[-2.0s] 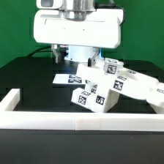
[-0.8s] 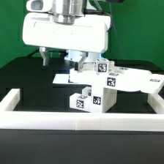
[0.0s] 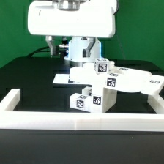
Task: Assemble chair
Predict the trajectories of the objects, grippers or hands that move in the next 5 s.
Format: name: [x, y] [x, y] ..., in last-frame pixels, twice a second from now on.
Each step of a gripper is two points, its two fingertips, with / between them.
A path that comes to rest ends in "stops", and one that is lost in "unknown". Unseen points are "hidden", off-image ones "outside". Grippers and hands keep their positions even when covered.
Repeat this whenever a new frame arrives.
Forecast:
white chair assembly: [110, 84] [110, 84] [110, 84] [110, 84] [110, 84] [110, 84] [109, 84] [109, 84] [111, 85] [113, 86] [117, 87]
gripper: [58, 54]/[84, 56] [74, 46]/[101, 46] [77, 54]/[105, 54] [90, 56]/[118, 56] [87, 61]/[115, 62] [90, 62]/[106, 62] [92, 62]/[104, 62] [93, 62]/[104, 62] [93, 62]/[104, 63] [94, 62]/[104, 63] [98, 62]/[105, 63]

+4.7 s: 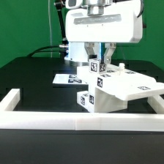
white chair assembly: [114, 86] [119, 87] stops
gripper: [95, 62]/[104, 63] [99, 62]/[105, 63] [101, 56]/[115, 57] [102, 54]/[117, 54] [109, 49]/[129, 49] [110, 49]/[130, 48] [111, 48]/[135, 46] [114, 47]/[139, 46] [113, 48]/[138, 47] [113, 50]/[137, 48] [111, 57]/[134, 57]

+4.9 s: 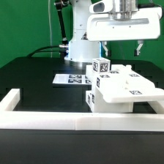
gripper: [111, 56]/[134, 56] [111, 58]/[134, 58] [106, 64]/[128, 64] [103, 67]/[125, 67] [103, 69]/[125, 69] [101, 73]/[123, 74] [98, 75]/[120, 77] [100, 77]/[121, 79] [101, 77]/[122, 78] [98, 80]/[119, 82] [97, 79]/[118, 82]

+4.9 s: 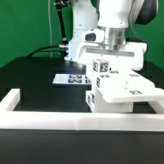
white cube nut: hidden hidden hidden hidden hidden hidden [116, 63] [117, 58] [118, 48] [118, 47] [121, 44]
gripper: [97, 79]/[118, 81] [97, 79]/[118, 82] [97, 81]/[118, 83] [96, 83]/[116, 86] [101, 84]/[112, 85] [103, 84]/[111, 85] [111, 67]/[120, 67] [112, 57]/[122, 57] [112, 49]/[122, 48] [111, 49]/[121, 48] [115, 43]/[126, 43]

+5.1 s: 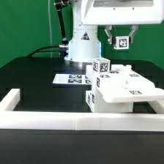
white cube nut: [121, 43] [124, 46] [125, 48] [126, 52] [127, 58] [127, 59] [128, 59] [128, 59] [127, 62] stops
gripper: [115, 43]/[126, 43] [118, 45]/[130, 45] [118, 48]/[129, 48] [118, 54]/[130, 54] [121, 58]/[132, 58] [120, 59]/[131, 59] [121, 59]/[132, 59] [121, 60]/[132, 60] [120, 61]/[131, 62] stops

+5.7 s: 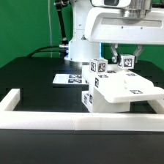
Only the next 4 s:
gripper: [119, 62]/[130, 62] [119, 61]/[131, 62] [118, 61]/[130, 63] [120, 61]/[131, 63] [121, 61]/[131, 63] [116, 60]/[140, 63] [114, 60]/[141, 63] [115, 60]/[142, 61] [114, 60]/[139, 60]

